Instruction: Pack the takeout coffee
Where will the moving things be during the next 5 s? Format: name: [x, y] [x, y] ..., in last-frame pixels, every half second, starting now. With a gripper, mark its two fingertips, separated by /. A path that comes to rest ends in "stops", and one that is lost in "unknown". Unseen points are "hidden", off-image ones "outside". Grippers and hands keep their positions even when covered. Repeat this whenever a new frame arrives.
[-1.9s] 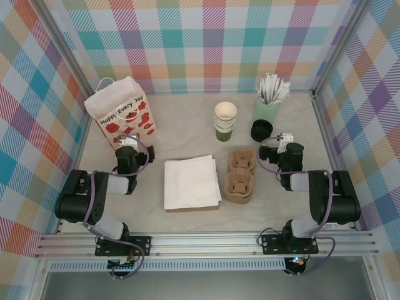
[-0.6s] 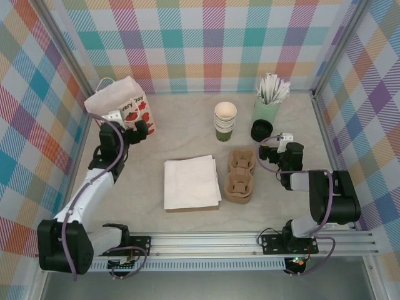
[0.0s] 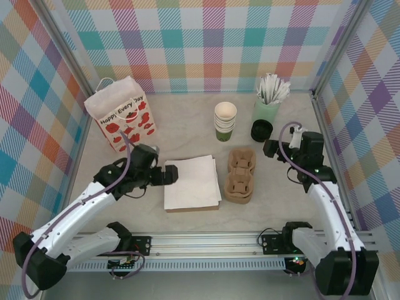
cardboard tray of white napkins: [192, 184] [192, 184] [192, 184] [192, 183] [192, 169] [191, 153] [190, 141] [189, 128] stops
robot's left gripper: [151, 175]/[174, 173] [173, 198]/[198, 204] [181, 212]/[205, 214] [179, 210]/[199, 210] [180, 195]/[201, 194] [179, 169]/[199, 167] [176, 146]/[196, 144] [176, 143]/[197, 140] [166, 156]/[186, 152] [161, 171]/[180, 164] [158, 172]/[176, 165]
robot's right gripper: [268, 143]/[289, 146] [270, 157]/[292, 163] [271, 158]/[293, 163] [272, 158]/[294, 163] [271, 159]/[293, 165] [268, 162]/[290, 167] [267, 161]/[288, 167] [265, 153]/[285, 161] [265, 142]/[281, 151] [247, 119]/[259, 125] [233, 109]/[241, 112]

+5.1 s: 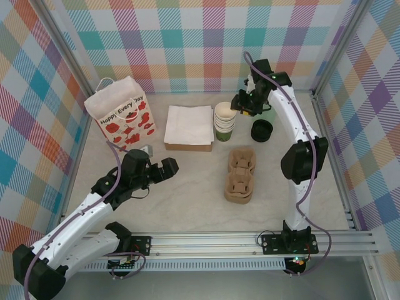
green paper cup: [225, 116] [225, 116] [224, 115] [224, 114] [222, 125] [221, 135] [218, 146] [208, 164] [204, 171] [203, 175] [204, 175]
robot's left gripper: [157, 173]/[176, 165] [156, 174]/[175, 166] [155, 175]/[174, 167] [155, 175]/[174, 167] [155, 175]/[174, 166] [155, 174]/[173, 166] [153, 175]/[172, 167] [151, 178]/[170, 169] stops
robot's right gripper: [233, 110]/[240, 113] [232, 112]/[237, 114] [233, 113]/[236, 114] [235, 110]/[235, 110] [237, 104]/[237, 105] [244, 103]/[245, 103] [229, 144]/[230, 144] [216, 162]/[217, 162] [212, 167]/[214, 167] [211, 169]/[215, 169] [208, 165]/[223, 164]

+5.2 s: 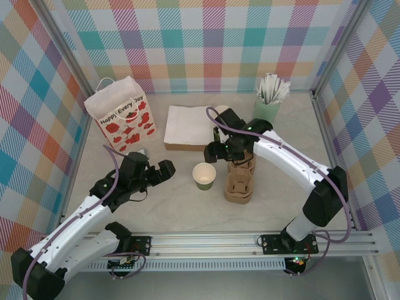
black plastic cup lid: [262, 129] hidden [262, 129] [262, 129] [262, 129] [262, 129] [262, 129] [262, 128] [262, 127] [264, 125] [266, 122]
robot's right gripper: [209, 159]/[226, 157] [227, 141]/[251, 140] [267, 141]/[285, 150] [275, 141]/[283, 150] [275, 132]/[281, 139] [273, 130]/[278, 136] [268, 127]/[274, 133] [268, 129]/[272, 133] [268, 132]/[271, 134] [269, 133]/[271, 134] [272, 128]/[274, 129]

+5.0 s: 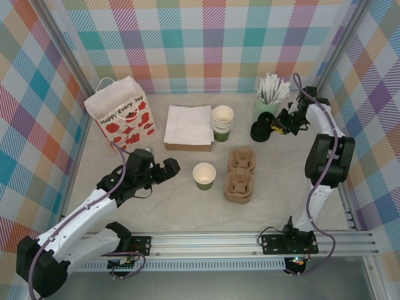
black plastic cup lid: [266, 122] [260, 129] [236, 148] [231, 151] [227, 153] [223, 154] stops
robot's left gripper: [159, 176]/[177, 167] [182, 161]/[197, 154] [210, 155]/[225, 151] [222, 153]/[235, 152] [224, 156]/[229, 156] [212, 157]/[216, 158] [203, 149]/[207, 152] [208, 148]/[212, 152] [210, 149]/[214, 152] [201, 151]/[215, 163] [179, 151]/[202, 162]
robot's right gripper: [272, 128]/[274, 129] [265, 135]/[267, 136] [243, 150]/[245, 151] [236, 154]/[238, 155] [235, 155]/[238, 156] [236, 147]/[246, 152] [234, 145]/[241, 159] [223, 137]/[230, 152] [217, 143]/[221, 150] [217, 144]/[219, 149] [219, 148]/[221, 151]

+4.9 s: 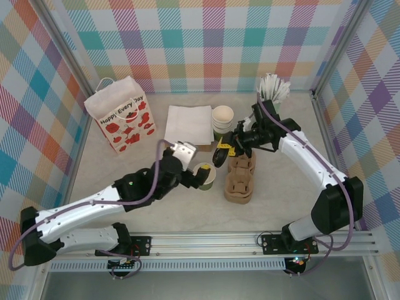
black plastic cup lid: [221, 155] [220, 154] [219, 154] [218, 154] [217, 155] [216, 155] [214, 158] [206, 162] [201, 166] [203, 170] [202, 170]
robot's left gripper: [183, 151]/[206, 165] [193, 154]/[211, 158] [205, 157]/[220, 157] [207, 157]/[220, 157] [208, 157]/[220, 157] [207, 158]/[220, 157] [207, 158]/[219, 158] [196, 163]/[209, 165] [191, 163]/[205, 168] [197, 166]/[210, 172] [197, 168]/[210, 174]
robot's right gripper: [218, 147]/[220, 150] [219, 148]/[221, 150] [217, 147]/[219, 149] [215, 150]/[216, 152] [214, 150]/[215, 152] [213, 151]/[214, 153] [213, 152]/[216, 155] [223, 152]/[235, 158] [250, 154]/[273, 160] [255, 158]/[279, 164] [255, 159]/[279, 164]

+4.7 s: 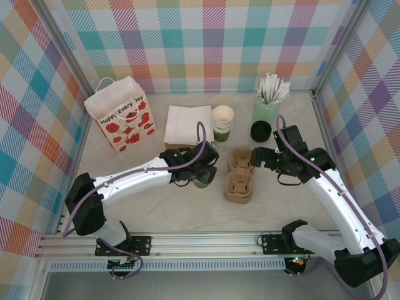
black plastic cup lid: [202, 170] [202, 169] [198, 167] [178, 163] [163, 165] [163, 166] [164, 165] [165, 164] [164, 162] [167, 158] [188, 160]
robot's left gripper: [197, 167]/[210, 172] [197, 168]/[210, 174] [192, 163]/[209, 169] [161, 159]/[184, 158] [142, 166]/[165, 162] [151, 166]/[172, 165] [155, 165]/[172, 165] [156, 164]/[173, 163] [157, 163]/[173, 163] [154, 157]/[171, 156] [177, 156]/[195, 159]

